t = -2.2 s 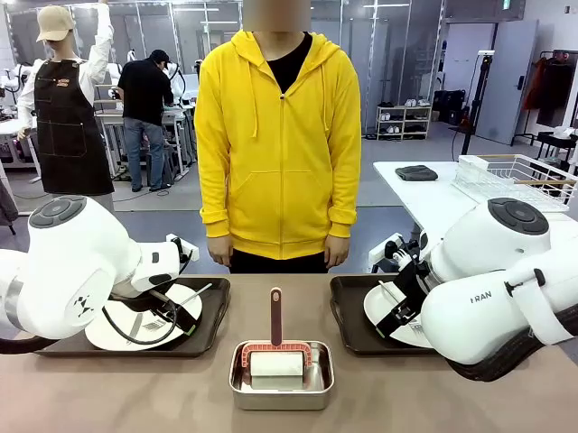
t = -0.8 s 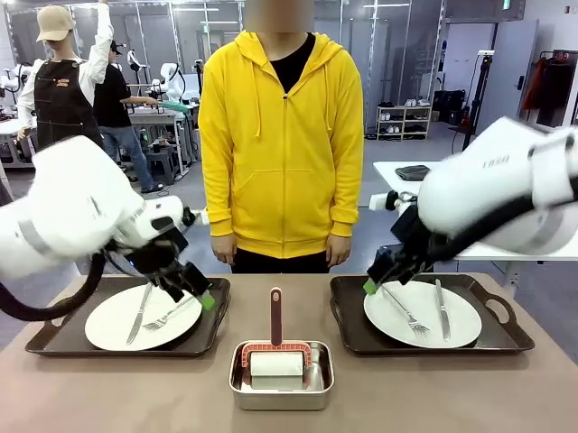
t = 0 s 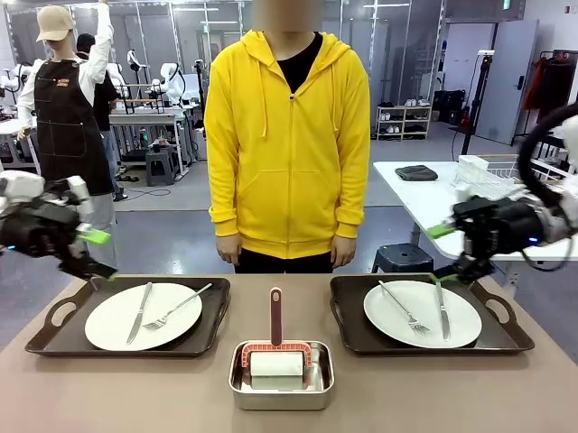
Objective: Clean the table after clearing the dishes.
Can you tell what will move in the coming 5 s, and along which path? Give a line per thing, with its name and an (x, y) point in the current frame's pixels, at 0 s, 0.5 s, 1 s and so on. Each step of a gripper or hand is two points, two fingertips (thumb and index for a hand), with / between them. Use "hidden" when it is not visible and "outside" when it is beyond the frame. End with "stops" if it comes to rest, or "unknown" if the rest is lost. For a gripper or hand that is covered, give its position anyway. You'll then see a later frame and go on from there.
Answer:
dark brown tray: (135, 317) (135, 317) (135, 317) (138, 314) (225, 266) (384, 208) (415, 190) (430, 193) (437, 195) stops
white plate: (144, 317) (144, 317) (144, 317) (147, 313) (229, 262) (387, 205) (415, 187) (426, 189) (433, 192) stops
silver knife: (140, 313) (140, 313) (140, 313) (143, 309) (221, 260) (377, 205) (413, 189) (424, 191) (430, 193) stops
silver fork: (176, 308) (176, 308) (176, 308) (180, 304) (248, 253) (387, 198) (408, 183) (419, 186) (424, 189) stops
hand on the left: (239, 253)/(237, 264) (223, 256)/(221, 265) (107, 265)/(93, 275) (95, 282)/(79, 286) (144, 258)/(132, 261) (331, 221)/(323, 229) (408, 207)/(401, 215) (434, 206)/(428, 214) (437, 205)/(431, 214) (428, 199)/(423, 208) (428, 192)/(428, 197)
hand on the right: (332, 259)/(334, 268) (320, 259)/(318, 267) (247, 272)/(251, 288) (230, 281)/(238, 290) (279, 237)/(289, 242) (370, 189)/(382, 188) (380, 175)/(388, 173) outside outside (399, 167)/(406, 165) outside
robot's left gripper: (98, 244)/(109, 275) outside outside outside outside outside outside outside (96, 180)/(99, 180) (206, 224)/(213, 210) (221, 271)/(232, 251)
robot's right gripper: (440, 276)/(436, 235) (563, 268)/(570, 220) outside stops

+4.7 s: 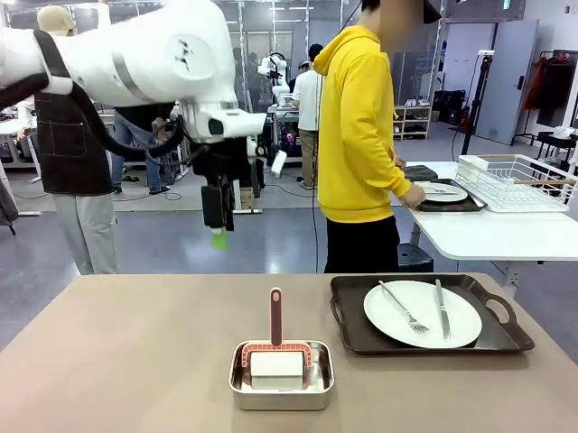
silver knife: (433, 193) (433, 193) (423, 182) (428, 151) (429, 139) (437, 130) (442, 127) (446, 125) (444, 123) (436, 123) (454, 124)
dark gray cloth: (416, 172) (416, 172) (416, 151) (427, 140) (436, 139) (441, 130) (437, 126) (432, 122) (427, 120) (422, 120) hidden
hand on the left: (424, 196)/(419, 205) (431, 189)/(434, 191) (432, 177)/(431, 182) (429, 148)/(427, 156) (423, 142)/(421, 152) (435, 127)/(434, 135) (438, 128)/(437, 136) (441, 129)/(440, 136) (440, 129)/(439, 136) (435, 130)/(435, 137) (453, 128)/(454, 135)
hand on the right: (399, 167)/(406, 165) outside outside outside (418, 133)/(426, 132) outside outside (411, 122)/(418, 119) outside outside outside
robot's left gripper: (220, 245)/(229, 229) (223, 269)/(233, 249) (222, 269)/(233, 250) (229, 293)/(238, 275) (256, 312)/(262, 293) (266, 321)/(271, 303) (277, 326)/(281, 310) (276, 328)/(279, 313) (275, 331)/(277, 322) (277, 325)/(277, 324) (278, 323)/(278, 322)

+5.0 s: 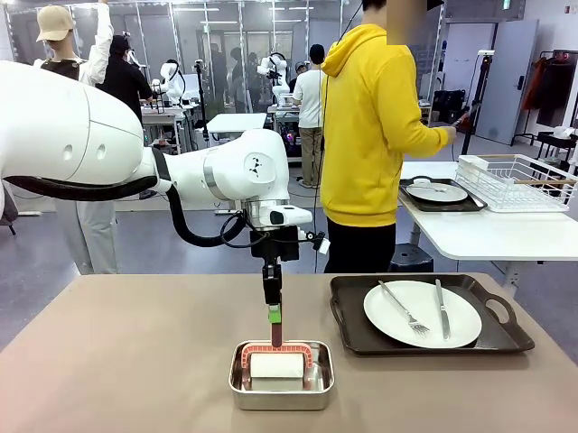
pink lint roller: (277, 345) (270, 312) (238, 291) (227, 290) (227, 289) (219, 293) (206, 300) (205, 316) (194, 323) (154, 322) (90, 322)
silver knife: (454, 124) (475, 144) (484, 141) (481, 153) (477, 162) stops
silver fork: (426, 189) (426, 189) (426, 189) (426, 189) (425, 189) (422, 179) (418, 164) (425, 160) (437, 138) (431, 152) (441, 121)
dark gray cloth: hidden hidden hidden hidden hidden hidden (422, 158) (429, 157) (430, 133) (434, 153) (428, 116)
hand on the left: (453, 128)/(454, 135) (478, 142)/(479, 151) (486, 139)/(488, 148) (482, 147)/(483, 156) (442, 177)/(446, 179) (425, 175)/(429, 177) (431, 151)/(430, 159) (424, 157)/(422, 165) (436, 139)/(434, 148) (429, 145)/(428, 154) (440, 123)/(441, 131)
robot's left gripper: (278, 323)/(278, 322) (271, 291)/(270, 290) (230, 266)/(225, 267) (211, 272)/(205, 273) (213, 269)/(208, 271) (191, 267)/(186, 273) (186, 289)/(182, 295) (186, 307)/(182, 313) (176, 311)/(171, 317) (134, 311)/(130, 317) (73, 308)/(69, 313)

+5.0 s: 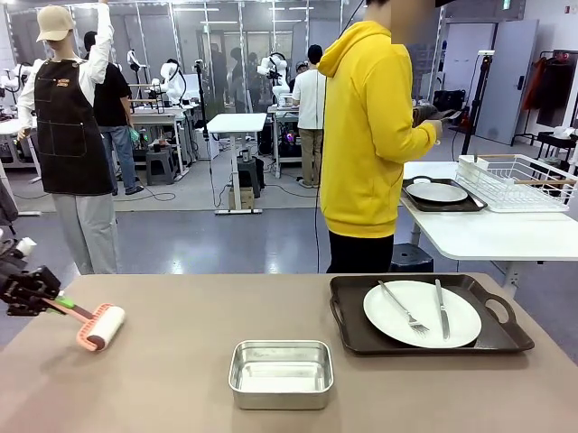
pink lint roller: (90, 322) (55, 317) (41, 297) (38, 274) (37, 275) (37, 275) (37, 275) (37, 275) (43, 263) (158, 234) (224, 273)
white plate: (436, 192) (436, 192) (436, 192) (436, 192) (436, 192) (436, 192) (436, 190) (435, 179) (433, 162) (440, 168) (434, 160)
silver fork: (441, 121) (431, 135) (437, 129) (454, 130) (462, 148) (470, 167) stops
dark gray cloth: (428, 116) (432, 133) (428, 126) hidden hidden hidden hidden (411, 176) (439, 149) (426, 173) (447, 154)
hand on the left: (440, 123)/(441, 131) (429, 133)/(429, 142) (437, 129)/(437, 137) (451, 131)/(452, 138) (452, 147)/(451, 154) (452, 163)/(450, 170) (443, 192)/(437, 200) (450, 170)/(443, 180) (440, 157)/(436, 167) (449, 157)/(444, 168) (446, 149)/(441, 160)
robot's left gripper: (73, 308)/(69, 313) (34, 301)/(28, 305) (24, 280)/(17, 283) (24, 249)/(16, 250) (22, 254)/(14, 256) (23, 254)/(15, 256) (23, 254)/(15, 256) (23, 254)/(15, 256) (30, 246)/(23, 247) (149, 215)/(146, 212) (226, 256)/(228, 250)

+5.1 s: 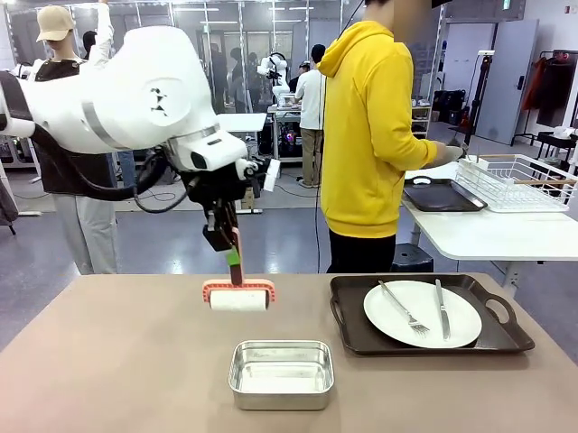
pink lint roller: (238, 281) (263, 306) (276, 320) (276, 326) (274, 338) (274, 345) stops
white plate: (433, 158) (430, 158) (440, 159) (441, 157) (475, 143) (527, 140) (547, 159) (544, 166) stops
dark gray cloth: (451, 150) (455, 146) (443, 150) (437, 156) (419, 166) (415, 155) hidden hidden hidden hidden (412, 171)
hand on the left: (445, 147)/(441, 159) (444, 146)/(440, 158) (456, 145)/(452, 157) (459, 143)/(456, 154) (496, 125)/(493, 135) (542, 112)/(543, 120) (554, 125)/(561, 129) (544, 142)/(550, 144) (485, 173)/(491, 176) (426, 203)/(432, 207) (379, 227)/(386, 232)
robot's left gripper: (234, 262)/(237, 256) (261, 291)/(264, 285) (279, 305)/(280, 299) (278, 306)/(279, 300) (274, 321)/(275, 315) (276, 330)/(277, 324) (275, 329)/(276, 322) (268, 336)/(272, 319) (263, 322)/(269, 297) (262, 313)/(267, 288) (262, 313)/(267, 288)

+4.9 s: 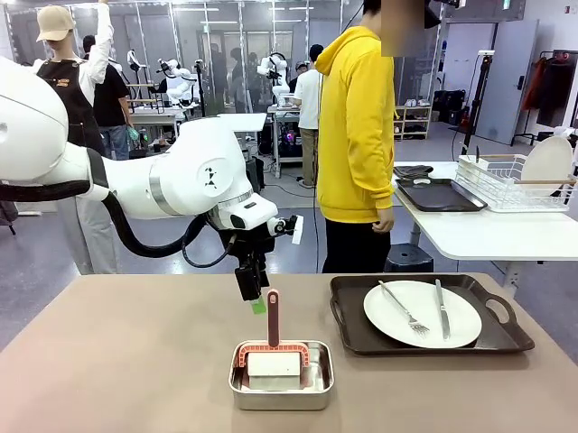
dark brown tray: (427, 314) (427, 314) (427, 314) (427, 314) (427, 314) (427, 314) (427, 314) (427, 314) (416, 309) (363, 279) (339, 225)
white plate: (423, 314) (423, 314) (423, 314) (423, 314) (423, 314) (423, 314) (423, 314) (423, 314) (413, 309) (364, 277) (341, 221)
silver knife: (443, 309) (443, 309) (443, 309) (443, 309) (443, 309) (443, 309) (443, 309) (443, 309) (433, 303) (380, 271) (351, 216)
silver fork: (405, 309) (405, 309) (405, 309) (405, 309) (405, 309) (405, 309) (405, 309) (405, 309) (396, 303) (349, 273) (331, 222)
hand on the left: (378, 227)/(385, 232) (379, 227)/(387, 232) (364, 229)/(368, 235) (323, 232)/(319, 240) (242, 246)/(238, 255) (211, 247)/(208, 257) (254, 260)/(251, 271) (307, 272)/(303, 286) (325, 277)/(319, 291) (285, 262)/(282, 276) (270, 219)/(270, 228)
hand on the right: outside outside outside (357, 219)/(358, 227) (321, 239)/(323, 247) (314, 248)/(316, 257) (344, 263)/(347, 272) (432, 278)/(444, 281) (451, 278)/(466, 277) (385, 248)/(396, 246) (350, 202)/(359, 200)
robot's left gripper: (262, 313)/(267, 288) (261, 313)/(266, 287) (200, 238)/(204, 236) (44, 215)/(52, 238) outside outside stops

